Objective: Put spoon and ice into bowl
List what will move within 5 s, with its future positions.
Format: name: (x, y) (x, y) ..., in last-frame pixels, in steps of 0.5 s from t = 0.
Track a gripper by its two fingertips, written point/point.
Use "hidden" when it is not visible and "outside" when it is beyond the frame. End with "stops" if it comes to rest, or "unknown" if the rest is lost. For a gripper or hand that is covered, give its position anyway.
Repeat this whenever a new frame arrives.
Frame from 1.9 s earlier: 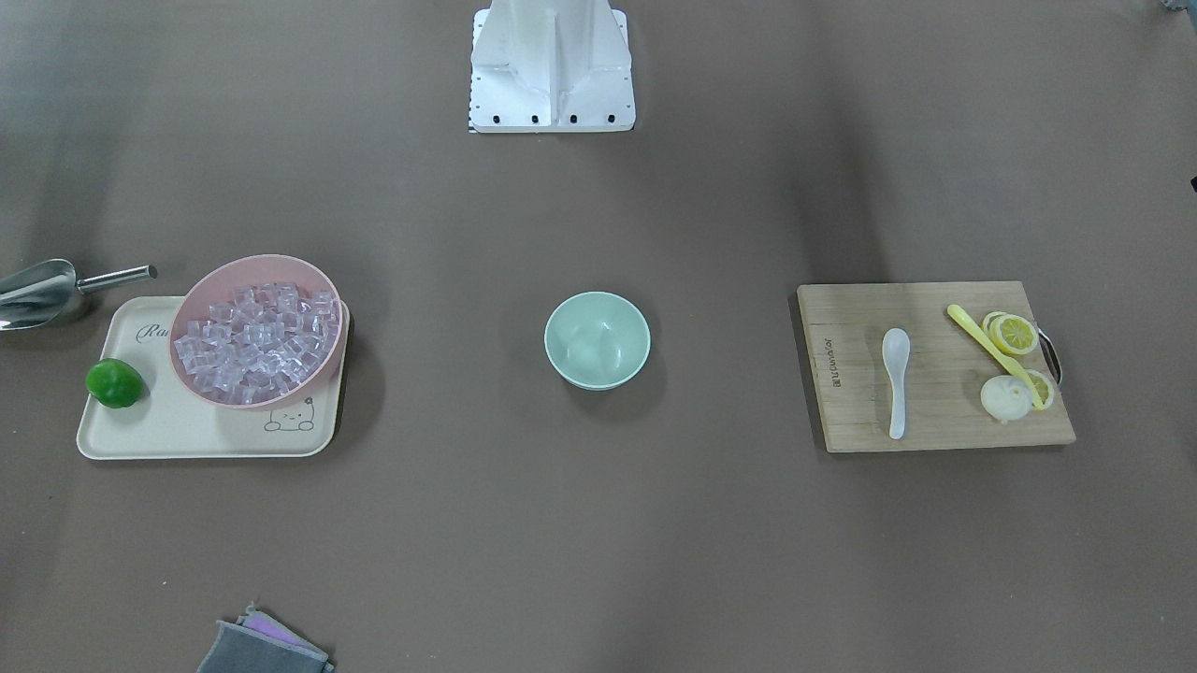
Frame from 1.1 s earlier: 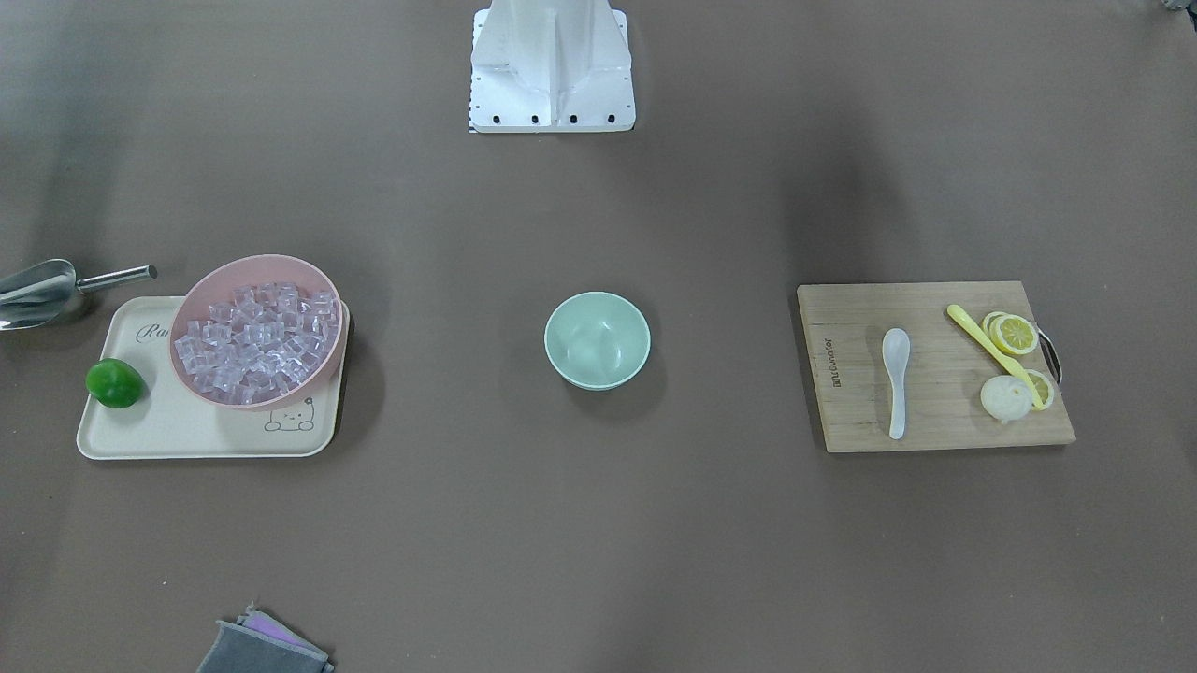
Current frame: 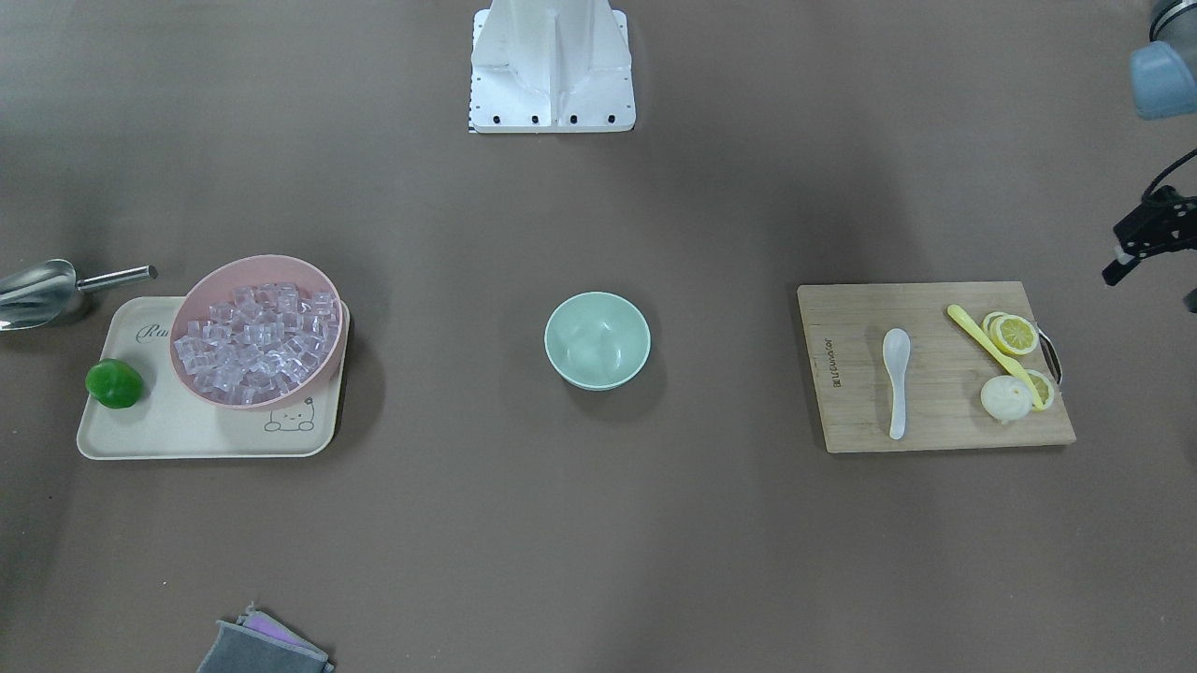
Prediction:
white spoon: (896, 378) (896, 378) (896, 378) (896, 378) (896, 378) (881, 377) (863, 376) (828, 373) (703, 357) (626, 333) (615, 353)
robot's left gripper: (1187, 309)/(1110, 283) (1049, 353)/(978, 334) (981, 396)/(913, 379) (934, 403)/(881, 389) (917, 403)/(877, 393) (909, 403)/(882, 395) (895, 400)/(884, 397) (840, 393)/(829, 392) (714, 378)/(705, 379) (638, 352)/(629, 353) (641, 329)/(609, 328)
robot's right gripper: outside (46, 263)/outside (109, 287)/(23, 292) (120, 290)/(34, 294) (122, 290)/(37, 294) (125, 289)/(39, 294) (126, 289)/(41, 294) (128, 290)/(44, 293) (166, 302)/(91, 296) (202, 306)/(131, 298) (216, 308)/(144, 299)

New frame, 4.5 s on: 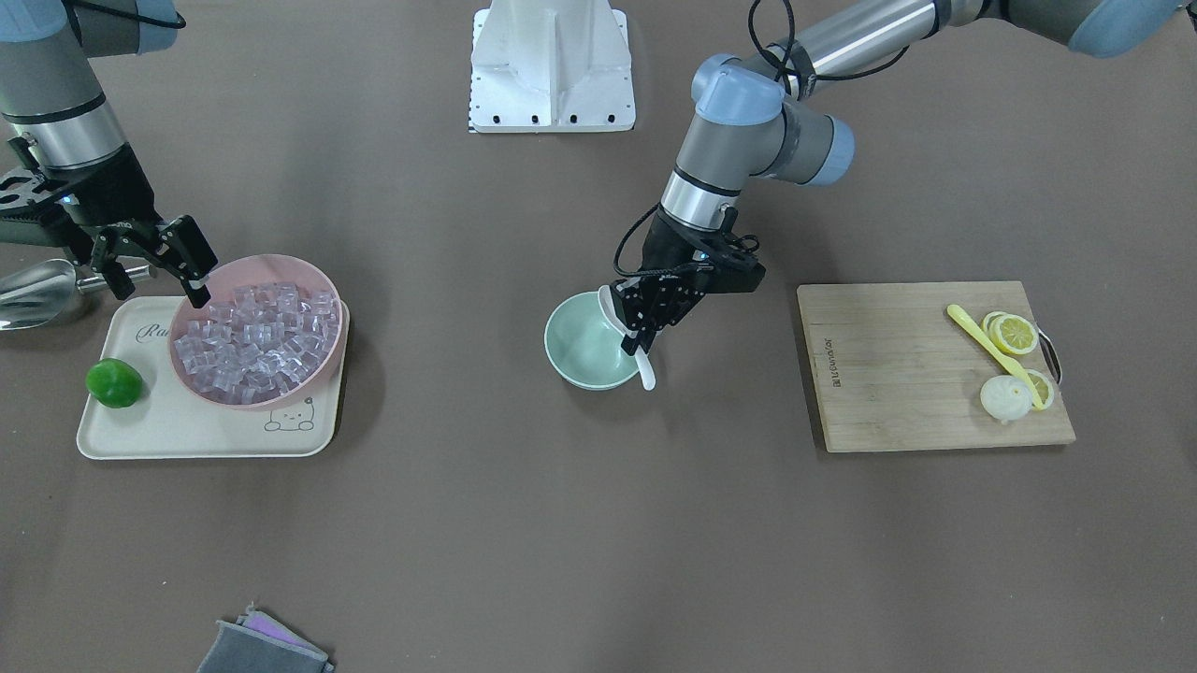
white spoon: (625, 333) (615, 353) stops
clear ice cube: (254, 329) (254, 329) (254, 329) (254, 329) (254, 329) (254, 329) (267, 328) (314, 325) (361, 321) (434, 316) (505, 313)
robot's left gripper: (638, 352)/(628, 352) (642, 328)/(608, 326) (804, 304)/(735, 295) (903, 310)/(831, 297) (908, 310)/(836, 297) (910, 311)/(838, 298) (910, 312)/(838, 300) (910, 311)/(838, 298) (1011, 319)/(933, 298) (1195, 331)/(1109, 304) outside/(1140, 291)
robot's right gripper: (203, 306)/(131, 298) (216, 308)/(144, 299) (265, 317)/(194, 305) (266, 322)/(226, 317) (275, 328)/(240, 324) (276, 335)/(239, 331) (274, 338)/(241, 334) (281, 335)/(259, 333) (344, 332)/(322, 330) (444, 321)/(422, 320) (537, 330)/(516, 328)

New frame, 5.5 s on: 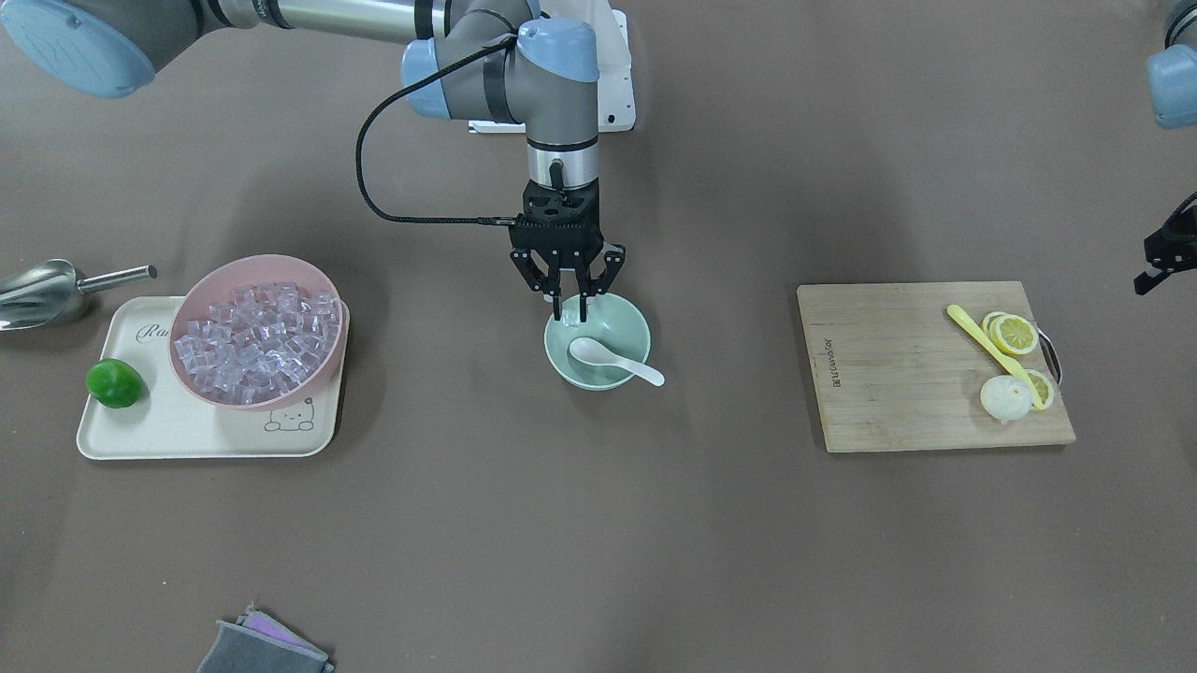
clear ice cube: (570, 310) (591, 328) (610, 344) stops
robot's left gripper: outside/(1142, 291) outside/(1143, 285) outside/(1191, 267) outside/(1195, 215) outside stops
robot's right gripper: (582, 321)/(558, 320) (611, 327)/(547, 324) (550, 377)/(479, 370) (421, 395)/(341, 390) (241, 337)/(148, 339) (13, 258)/outside outside outside outside outside outside

